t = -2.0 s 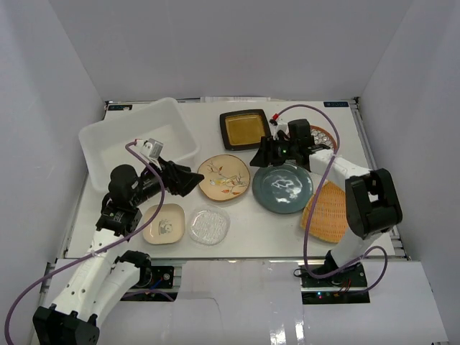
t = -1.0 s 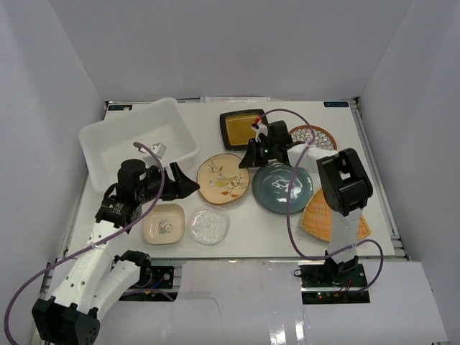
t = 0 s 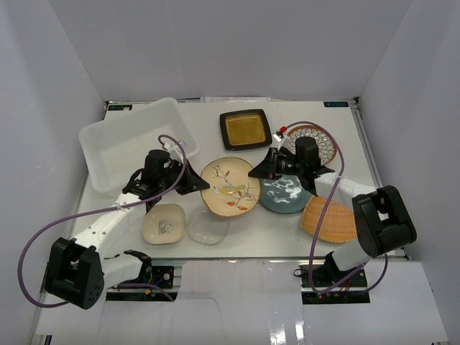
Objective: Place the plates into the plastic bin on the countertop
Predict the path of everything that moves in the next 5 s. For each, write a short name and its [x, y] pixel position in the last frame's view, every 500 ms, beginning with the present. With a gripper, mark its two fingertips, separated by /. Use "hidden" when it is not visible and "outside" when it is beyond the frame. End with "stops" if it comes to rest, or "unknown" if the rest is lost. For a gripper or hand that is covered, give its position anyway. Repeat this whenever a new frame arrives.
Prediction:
round beige bird plate: [230, 187] [229, 159] [150, 126] [151, 149] [150, 151] [147, 150] stops
brown-rimmed petal pattern plate: [310, 145] [310, 145] [310, 145] [310, 145] [310, 145] [310, 146] [308, 142] [298, 146] [260, 159] [249, 167] [167, 118]
robot's left gripper: [208, 185]/[208, 185] [206, 158]/[206, 158] [133, 139]/[133, 138] [132, 159]/[138, 150] [121, 161]/[134, 142] [176, 155]/[193, 152] [192, 166]/[207, 170] [200, 165]/[215, 166] [225, 167]/[239, 167] [228, 167]/[228, 167] [150, 131]/[150, 131]
robot's right gripper: [248, 173]/[248, 173] [251, 166]/[263, 162] [260, 185]/[274, 182] [262, 184]/[277, 183] [266, 153]/[283, 155] [325, 143]/[335, 152] [329, 151]/[331, 153] [335, 144]/[336, 145] [283, 155]/[283, 155] [273, 161]/[280, 164] [272, 159]/[283, 160]

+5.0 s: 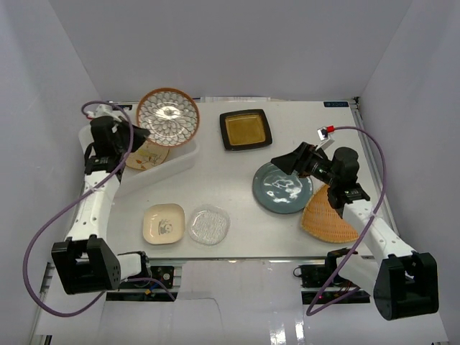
brown-rimmed petal pattern plate: [167, 117] [155, 142] [150, 150] [147, 150] stops
square black and amber plate: [245, 129] [245, 129] [245, 129] [245, 129] [246, 132] [262, 115] [243, 139] [258, 134] [243, 149] [233, 155] [185, 128]
robot's left gripper: [150, 131]/[150, 131] [137, 155]/[137, 155] [128, 164]/[135, 156] [124, 154]/[139, 138] [163, 151]/[179, 141] [206, 156]/[220, 150] [218, 151]/[226, 146] [202, 154]/[213, 149] [211, 156]/[218, 151] [217, 155]/[217, 155] [158, 128]/[158, 128]
robot's right gripper: [272, 159]/[283, 160] [261, 160]/[273, 162] [263, 136]/[278, 139] [263, 135]/[270, 139] [264, 140]/[264, 140] [283, 129]/[283, 129] [266, 150]/[266, 150] [280, 146]/[280, 146] [266, 158]/[266, 158] [258, 160]/[259, 161] [260, 159]/[266, 161]

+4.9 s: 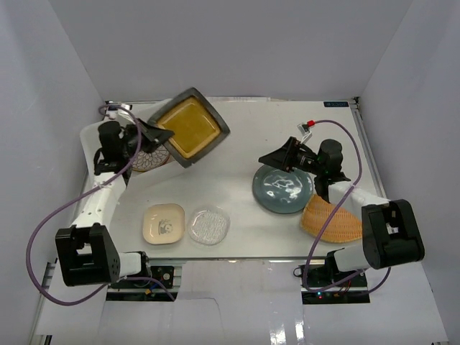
square black and amber plate: [189, 127] [148, 137] [144, 143] [146, 146] stops
round teal plate: [282, 187] [282, 187] [282, 187] [282, 187] [272, 183] [259, 173] [258, 171] [254, 172] [259, 164] [256, 162] [239, 153]
robot's left gripper: [172, 133]/[172, 132] [135, 145]/[135, 145] [129, 152]/[132, 147] [121, 156]/[131, 138] [124, 148]/[138, 132] [209, 162]/[226, 159] [224, 182]/[242, 179] [225, 179]/[243, 177] [221, 182]/[240, 180] [223, 169]/[237, 165] [233, 160]/[233, 160]
robot's right gripper: [259, 158]/[265, 161] [264, 172]/[272, 174] [272, 171]/[285, 175] [294, 161]/[314, 165] [291, 178]/[308, 179] [282, 166]/[286, 167] [282, 163]/[293, 168] [275, 166]/[276, 168] [281, 161]/[281, 161] [281, 160]/[281, 160] [279, 158]/[278, 165]

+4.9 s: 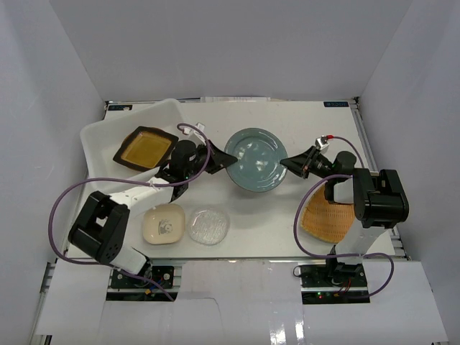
round teal plate: [255, 160] [189, 133] [160, 138] [147, 145] stops
small cream square dish: [164, 224] [164, 224] [164, 224] [164, 224] [164, 224] [166, 222] [163, 187] [154, 140] [145, 145] [142, 142] [141, 142]
clear glass dish: [208, 225] [208, 225] [208, 225] [208, 225] [208, 225] [214, 224] [222, 222] stops
robot's left gripper: [235, 159]/[235, 159] [183, 142]/[183, 142] [131, 145]/[131, 144] [126, 157]/[134, 140] [116, 156]/[128, 139] [129, 156]/[144, 143] [139, 144]/[154, 139] [145, 145]/[161, 142] [159, 177]/[173, 173] [186, 205]/[200, 202] [196, 218]/[213, 216]
robot's right gripper: [280, 161]/[280, 162] [275, 156]/[274, 163] [244, 175]/[254, 177] [221, 195]/[233, 190] [189, 212]/[198, 204] [183, 210]/[186, 208] [179, 183]/[179, 183] [172, 122]/[172, 122] [166, 130]/[177, 127] [276, 150]/[281, 151] [312, 176]/[334, 185]

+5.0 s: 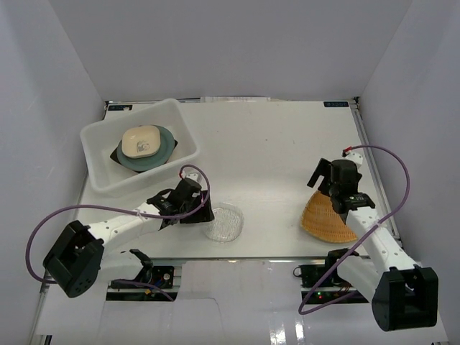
clear glass dish: [222, 222] [229, 219] [221, 192] [160, 135] [147, 138] [142, 140] [142, 140] hidden hidden hidden hidden
fan-shaped orange wicker plate: [333, 213] [330, 208] [283, 180] [277, 176] [277, 176] [270, 170] [250, 146] [170, 116] [146, 128] [146, 133] [146, 133]
robot's left gripper: [197, 218]/[213, 217] [210, 214]/[210, 214] [201, 189]/[201, 189] [145, 136]/[145, 136] [124, 144]/[133, 135] [119, 132]/[135, 117] [171, 153]/[185, 156] [169, 137]/[184, 150] [166, 136]/[184, 145] [162, 136]/[181, 142] [138, 125]/[162, 128]
robot's right gripper: [313, 179]/[335, 188] [308, 193]/[316, 197] [257, 174]/[262, 174] [272, 160]/[290, 163] [290, 186]/[304, 196] [286, 189]/[286, 190] [275, 152]/[275, 152] [195, 119]/[195, 119] [163, 137]/[164, 138] [162, 129]/[175, 139] [184, 127]/[198, 133]

